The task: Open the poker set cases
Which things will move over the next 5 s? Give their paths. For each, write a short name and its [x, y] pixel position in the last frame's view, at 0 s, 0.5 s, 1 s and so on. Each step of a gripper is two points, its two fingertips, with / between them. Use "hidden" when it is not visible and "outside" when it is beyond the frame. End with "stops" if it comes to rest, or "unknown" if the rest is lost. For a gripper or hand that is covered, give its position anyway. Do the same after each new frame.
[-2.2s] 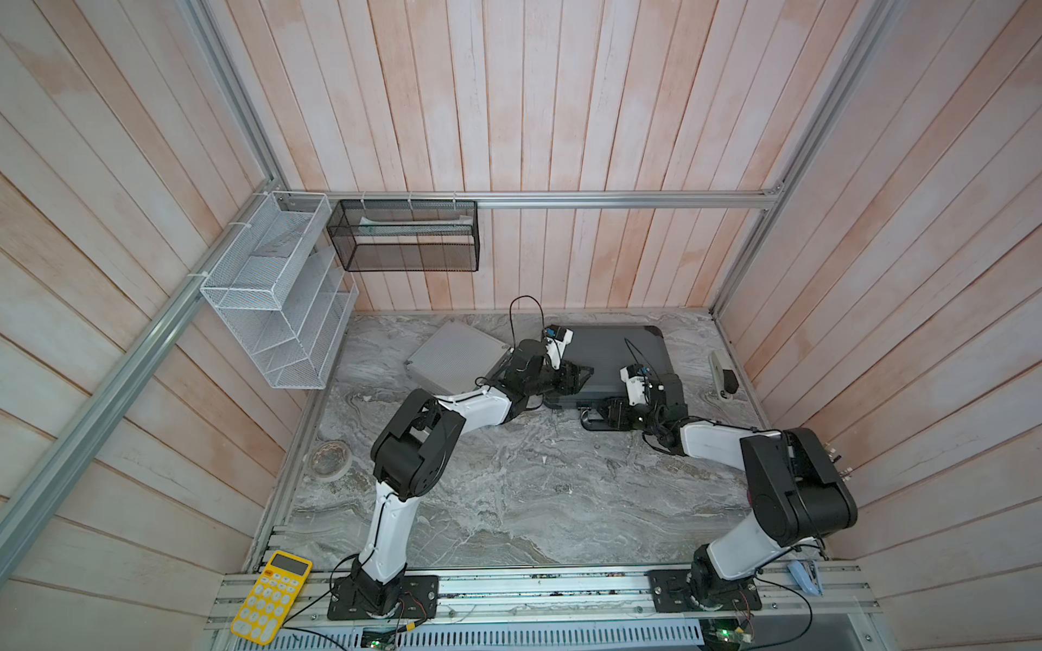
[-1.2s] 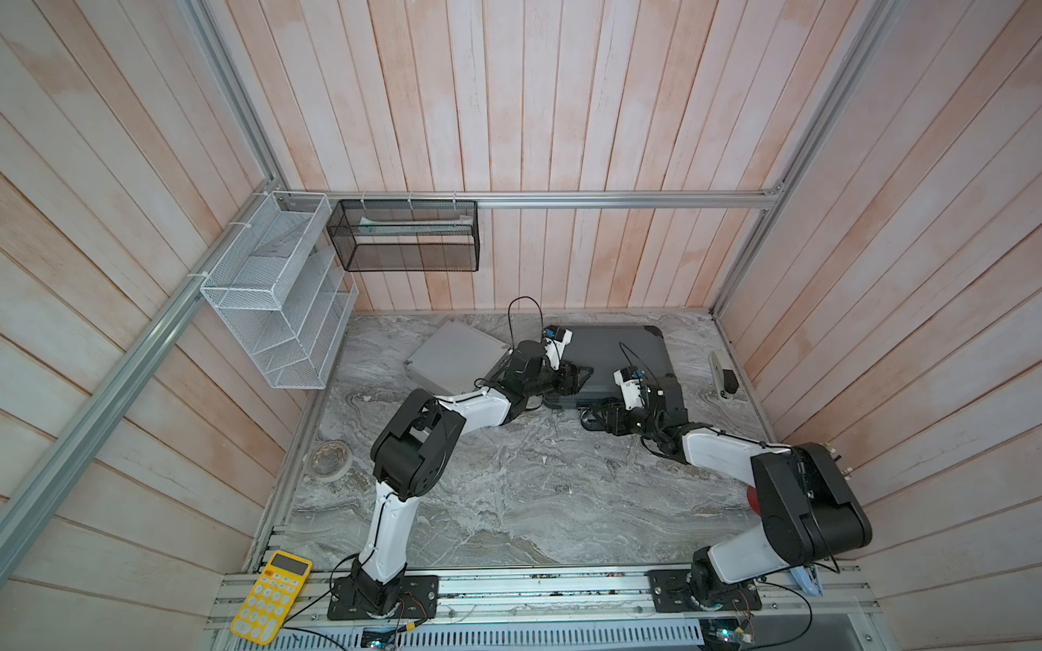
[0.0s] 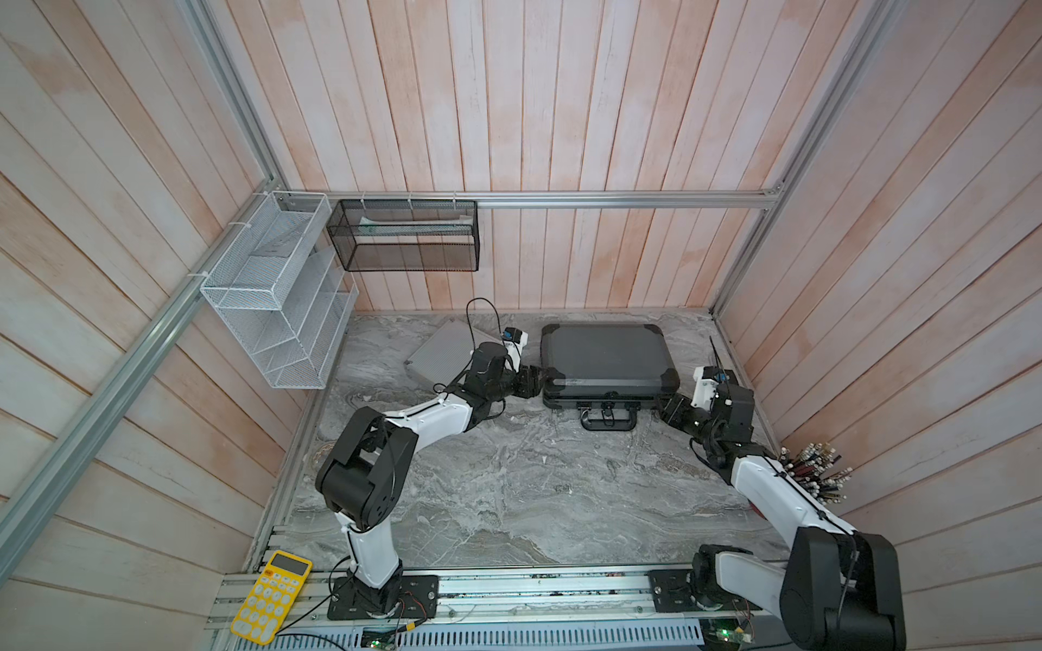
black poker case: [607, 368] [607, 368] [608, 368] [610, 367] [610, 367] [609, 364] [609, 356] [606, 353] [605, 351] [606, 345] [606, 342]
robot's left gripper: [529, 369]/[549, 373] [520, 388]/[541, 396] [526, 392]/[546, 402] [524, 385]/[546, 396] [527, 352]/[552, 364] [534, 330]/[557, 343] [545, 313]/[555, 318] [547, 300]/[549, 301] [549, 292]/[552, 293] [552, 281]/[554, 282] [551, 276]/[553, 277]
robot's right gripper: [657, 397]/[669, 403] [659, 418]/[667, 425] [660, 398]/[666, 405] [661, 390]/[667, 397] [667, 366]/[673, 372] [670, 348]/[675, 354] [672, 337]/[677, 343] [671, 341]/[677, 347] [663, 374]/[672, 381] [654, 388]/[658, 390] [658, 380]/[660, 381]

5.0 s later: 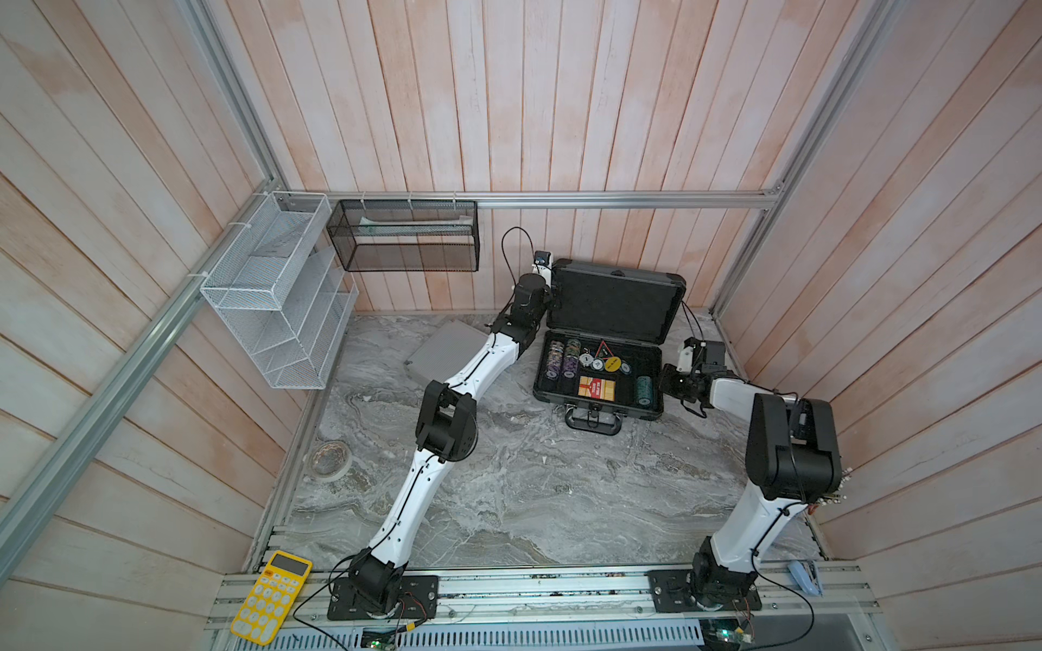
black poker case: [606, 342] [607, 339] [605, 337] [604, 337] [607, 335] [611, 335] [622, 335] [630, 334] stops
robot's left gripper: [551, 276]/[553, 277] [548, 274]/[553, 275] [544, 320]/[551, 319] [543, 338]/[552, 336] [548, 357]/[557, 355] [548, 357]/[557, 355] [563, 360]/[572, 359] [574, 364]/[583, 363] [574, 363]/[587, 362] [528, 324]/[551, 323] [430, 343]/[457, 338]
robot's right gripper: [658, 380]/[660, 381] [658, 375]/[660, 376] [658, 375]/[660, 375] [660, 375]/[661, 375] [664, 368]/[666, 368] [665, 368]/[667, 368] [679, 368]/[681, 368] [689, 366]/[690, 366] [689, 365]/[691, 365] [680, 347]/[695, 351] [639, 353]/[654, 357]

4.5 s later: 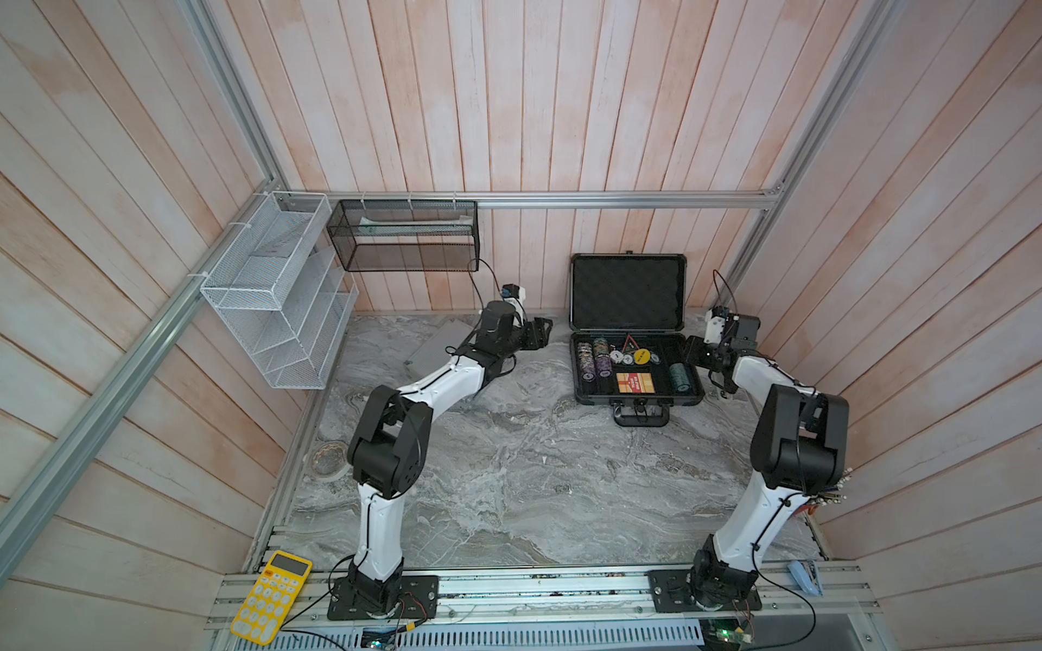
silver poker case: [456, 360] [456, 360] [456, 360] [456, 360] [458, 360] [465, 364] [482, 368] [493, 368] stops
robot's left gripper: [528, 324]/[551, 323] [430, 343]/[457, 338] [403, 339]/[431, 332] [406, 340]/[434, 335] [414, 349]/[440, 345] [417, 357]/[442, 352] [445, 380]/[470, 376] [457, 390]/[483, 386] [475, 399]/[501, 396] [444, 326]/[474, 324] [450, 327]/[477, 331]
robot's right gripper: [680, 347]/[695, 351] [639, 353]/[655, 357] [589, 374]/[602, 378] [561, 385]/[574, 388] [545, 384]/[560, 386] [532, 384]/[546, 386] [517, 378]/[532, 380] [515, 365]/[528, 365] [515, 360]/[528, 356] [544, 353]/[561, 353] [528, 390]/[543, 394]

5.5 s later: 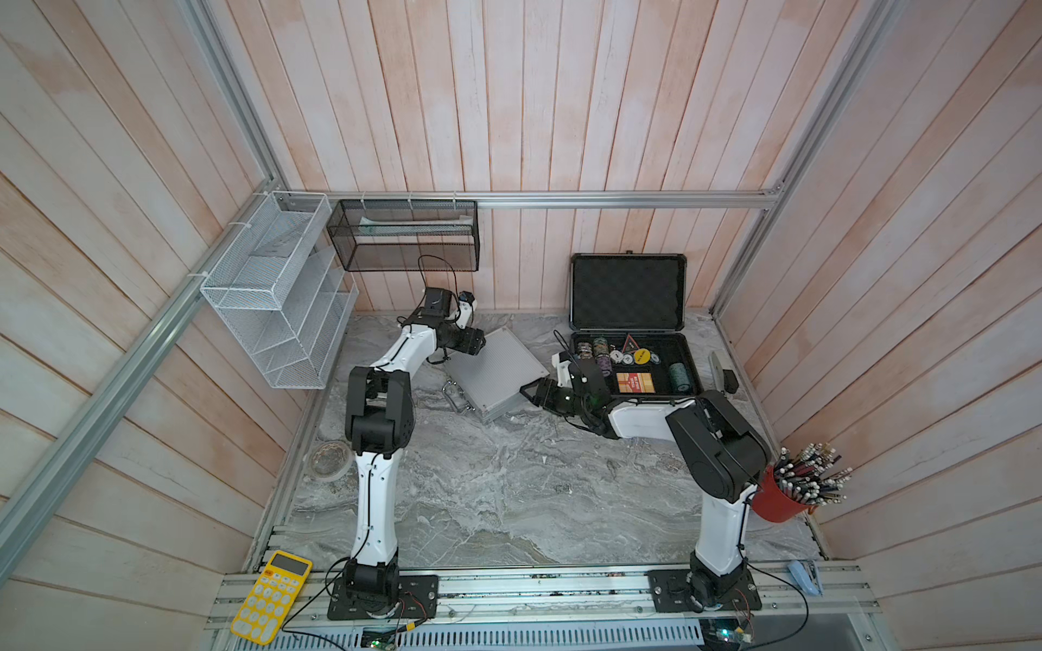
robot's left gripper: [461, 336]/[484, 343] [465, 345]/[486, 352] [460, 369]/[481, 369] [452, 366]/[478, 365] [445, 378]/[473, 379] [444, 384]/[472, 384] [444, 383]/[472, 383] [448, 381]/[475, 382] [469, 389]/[496, 401] [497, 412]/[512, 430] [508, 411]/[516, 427]
robot's right gripper: [521, 390]/[534, 396] [515, 384]/[527, 390] [525, 367]/[537, 371] [542, 357]/[556, 360] [532, 417]/[548, 418] [510, 416]/[526, 419] [505, 420]/[518, 424] [509, 424]/[516, 427] [517, 422]/[520, 424] [530, 419]/[533, 420] [531, 418]/[534, 420]

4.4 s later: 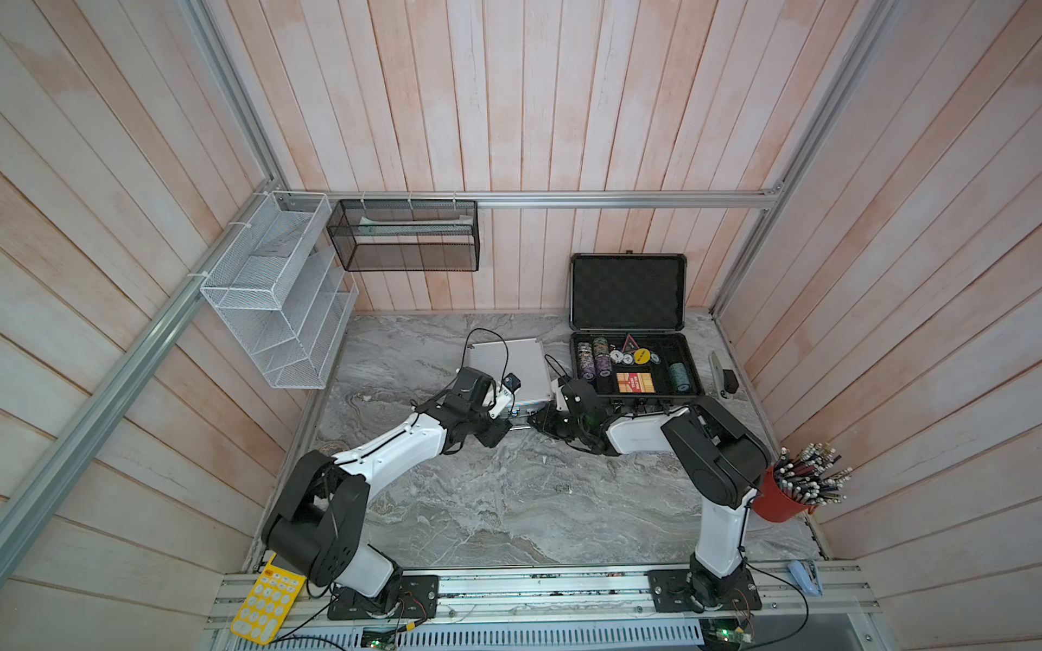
robot's left gripper: [491, 409]/[509, 428] [508, 411]/[516, 426] [507, 417]/[513, 433] [512, 424]/[515, 432] [516, 425]/[518, 429] [522, 418]/[523, 422] [528, 409]/[530, 412] [533, 396]/[535, 399] stops
robot's right gripper: [529, 419]/[532, 421] [531, 419]/[534, 420] [534, 416]/[536, 418] [535, 416]/[538, 417] [538, 413]/[542, 415] [552, 409]/[559, 413] [562, 418]/[569, 423] [547, 412]/[556, 419] [540, 402]/[548, 410] [535, 397]/[541, 404] [534, 393]/[538, 398]

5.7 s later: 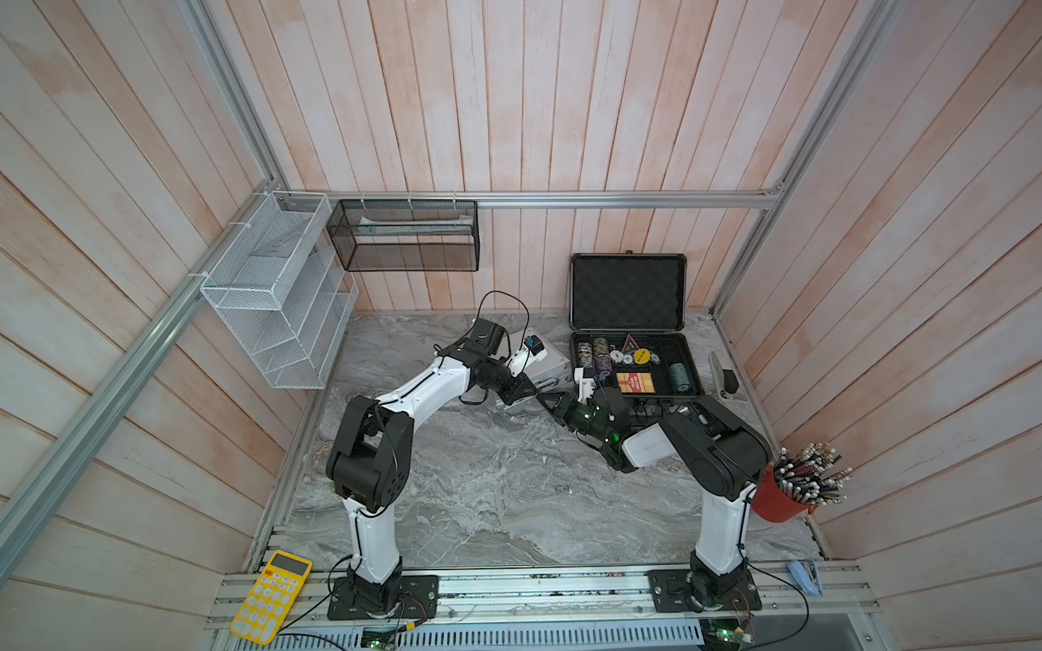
robot's left gripper: [534, 389]/[536, 392] [533, 389]/[536, 392] [528, 403]/[531, 406] [522, 410]/[525, 413] [523, 415]/[526, 419] [524, 423]/[527, 426] [522, 426]/[525, 430] [516, 424]/[523, 435] [487, 373]/[505, 382] [457, 387]/[479, 381] [459, 390]/[478, 380]
robot's right gripper: [538, 395]/[540, 398] [540, 397]/[541, 399] [542, 394]/[543, 396] [562, 398]/[564, 400] [589, 395]/[592, 397] [596, 400]/[599, 402] [596, 401]/[599, 403] [595, 404]/[600, 406] [565, 369]/[574, 369] [544, 375]/[555, 373] [541, 380]/[551, 379]

